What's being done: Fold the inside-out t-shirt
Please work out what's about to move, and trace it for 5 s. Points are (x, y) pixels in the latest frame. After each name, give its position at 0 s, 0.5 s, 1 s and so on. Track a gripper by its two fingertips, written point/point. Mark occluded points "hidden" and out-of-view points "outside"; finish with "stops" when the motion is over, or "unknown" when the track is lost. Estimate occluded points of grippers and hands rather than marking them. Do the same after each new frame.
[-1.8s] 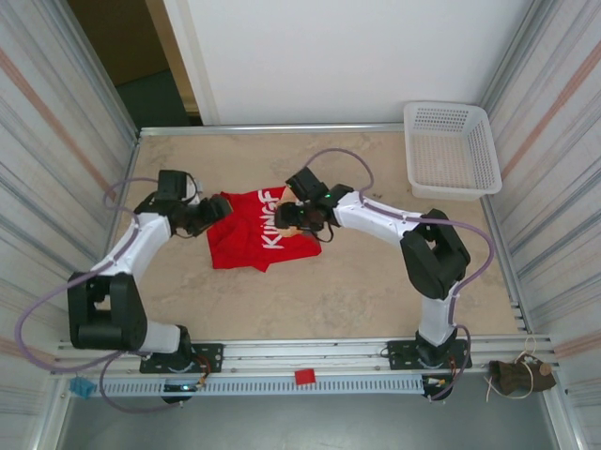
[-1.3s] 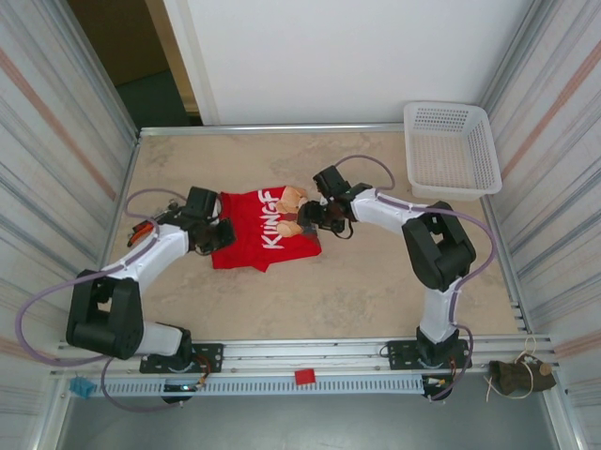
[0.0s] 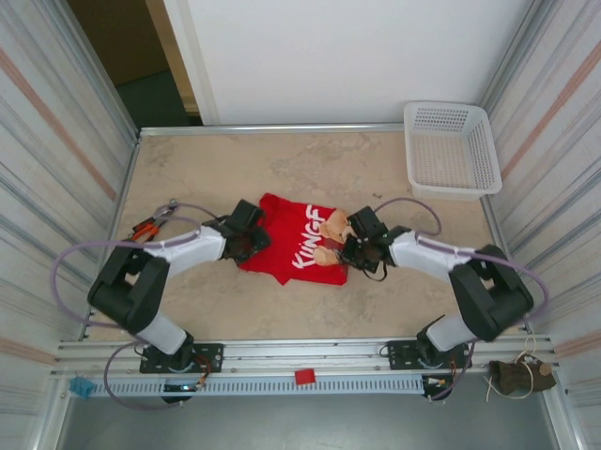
red printed t-shirt: (295, 241) (296, 235) (296, 230) (301, 230) (308, 233) stops
robot's left gripper: (248, 253)/(264, 242) (240, 181)/(258, 175) (284, 260)/(304, 257) (257, 255)/(276, 250) (291, 250)/(309, 248) (286, 267)/(304, 264) (286, 264)/(305, 262) (248, 190)/(267, 182) (265, 202)/(282, 194) (273, 204)/(290, 197) (279, 201)/(292, 194)
robot's right gripper: (345, 258)/(347, 259) (344, 216)/(361, 225) (341, 233)/(350, 235) (338, 263)/(349, 267) (360, 195)/(371, 200) (347, 204)/(354, 207) (338, 188)/(351, 195) (347, 184)/(366, 194) (343, 194)/(359, 203) (338, 196)/(353, 206) (327, 192)/(340, 201)

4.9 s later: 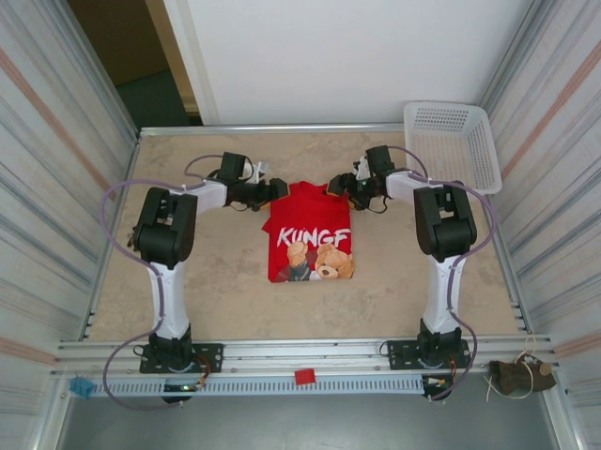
red printed t-shirt: (310, 233) (308, 231) (305, 230) (305, 230) (305, 230) (301, 214) (300, 165) (306, 181) (307, 216) (306, 212) (305, 211)
robot's left gripper: (276, 202)/(290, 195) (282, 201)/(295, 195) (259, 198)/(280, 194) (262, 198)/(283, 194) (280, 202)/(291, 198) (284, 190)/(285, 190) (281, 130)/(281, 130) (288, 185)/(289, 185) (286, 205)/(287, 205) (284, 204)/(285, 204) (259, 194)/(278, 191)
robot's right gripper: (328, 192)/(341, 202) (327, 191)/(339, 200) (327, 191)/(339, 200) (326, 192)/(338, 200) (317, 196)/(326, 201) (324, 195)/(325, 196) (327, 135)/(327, 136) (333, 185)/(334, 186) (332, 204)/(333, 204) (329, 197)/(330, 197) (344, 180)/(356, 188)

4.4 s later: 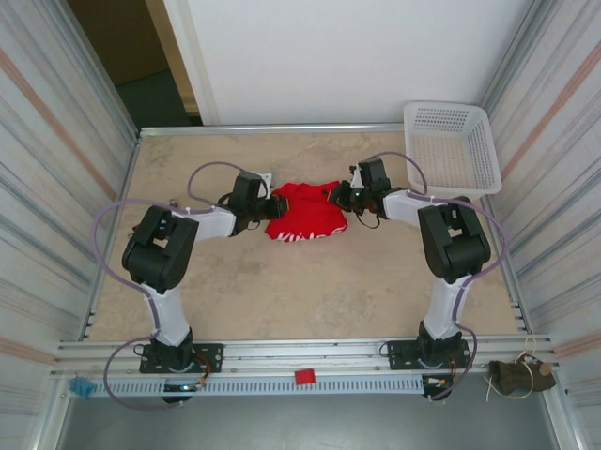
red printed t-shirt: (306, 212) (305, 211) (305, 210) (304, 209) (304, 208) (303, 209) (298, 207) (282, 202) (251, 192) (239, 188) (239, 188)
robot's left gripper: (285, 204)/(286, 204) (265, 201)/(282, 198) (286, 185)/(304, 182) (280, 205)/(296, 198) (287, 179)/(302, 173) (276, 169)/(292, 162) (318, 194)/(336, 189) (269, 194)/(286, 186) (225, 148)/(243, 142) (182, 189)/(217, 189) (178, 218)/(210, 217)
robot's right gripper: (330, 198)/(331, 198) (337, 187)/(349, 194) (326, 187)/(326, 187) (330, 199)/(330, 199) (322, 174)/(322, 174) (320, 172)/(325, 177) (371, 142)/(388, 155) (398, 185)/(427, 199) (408, 198)/(440, 213) (422, 212)/(456, 223) (406, 216)/(437, 220)

